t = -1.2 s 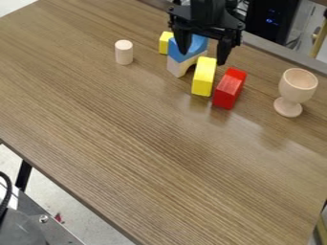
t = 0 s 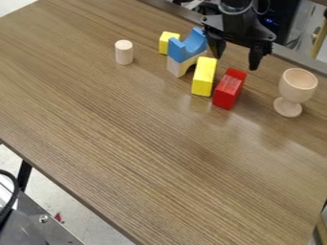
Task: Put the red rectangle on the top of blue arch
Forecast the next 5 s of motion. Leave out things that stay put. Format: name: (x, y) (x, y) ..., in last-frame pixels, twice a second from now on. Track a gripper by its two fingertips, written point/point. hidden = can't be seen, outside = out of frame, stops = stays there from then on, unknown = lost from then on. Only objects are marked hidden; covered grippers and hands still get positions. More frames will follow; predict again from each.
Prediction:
red rectangular block: (229, 88) (229, 88) (230, 88) (232, 89) (246, 75) (247, 53) (233, 37) (221, 32) (214, 26) (207, 20) (202, 23)
black robot gripper: (218, 58)/(253, 70) (221, 64)/(255, 75) (222, 73)/(256, 85) (224, 80)/(254, 91) (238, 66)/(265, 76) (241, 44)/(265, 53) (230, 28)/(250, 37) (219, 23)/(237, 33) (213, 18)/(231, 27) (207, 12)/(225, 22) (202, 15)/(219, 24)

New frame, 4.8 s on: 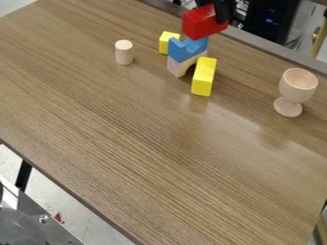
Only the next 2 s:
red rectangular block: (205, 22) (198, 24) (193, 28) (192, 28) (190, 28)
black robot gripper: (204, 14)/(221, 24) (198, 16)/(214, 26) (192, 19)/(208, 29) (189, 19)/(207, 29) (186, 19)/(205, 29)

